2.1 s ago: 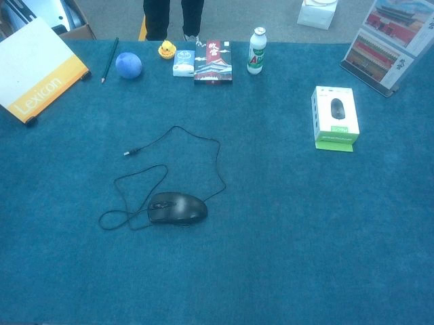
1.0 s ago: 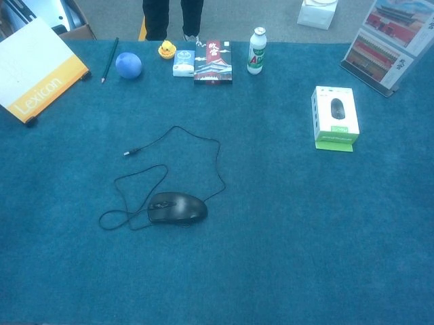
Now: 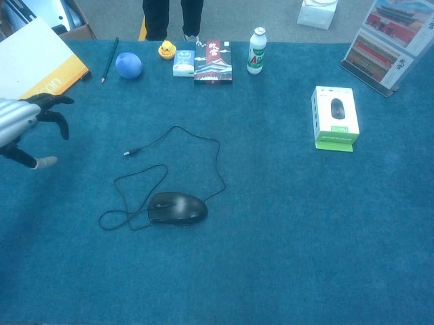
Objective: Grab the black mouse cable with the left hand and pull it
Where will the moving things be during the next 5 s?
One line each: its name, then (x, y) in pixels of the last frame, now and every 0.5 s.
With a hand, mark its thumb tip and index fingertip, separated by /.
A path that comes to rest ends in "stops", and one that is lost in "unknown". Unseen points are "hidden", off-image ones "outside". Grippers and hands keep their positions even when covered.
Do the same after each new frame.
left robot hand: (56, 159)/(66, 139) (75, 151)/(83, 133) (89, 148)/(92, 130) (101, 151)/(104, 133) (110, 151)/(113, 133) (115, 150)/(116, 132) (120, 154)/(121, 136) (125, 159)/(126, 141) (128, 159)/(130, 142) stops

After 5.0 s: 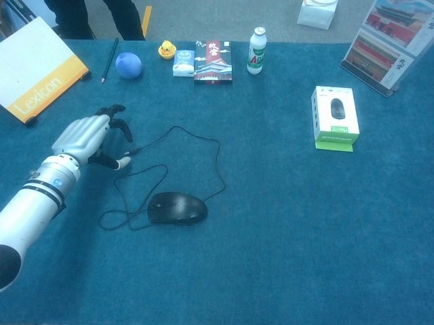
black computer mouse: (177, 208) (177, 208) (177, 208) (177, 208) (177, 208) (177, 208) (177, 208) (177, 208) (177, 208) (174, 211) (168, 230)
black mouse cable: (161, 176) (161, 176) (161, 176) (161, 176) (162, 176) (162, 175) (162, 174) (162, 167) (163, 158) (155, 183) (149, 186)
left robot hand: (130, 158)/(131, 141) (128, 156)/(129, 140) (128, 156)/(126, 144) (129, 157)/(128, 147) (130, 156)/(128, 149) (130, 153)/(128, 149) (132, 150)/(128, 147) (132, 138)/(128, 133) (127, 122)/(123, 116) (88, 174)/(86, 163) (66, 181)/(63, 170)

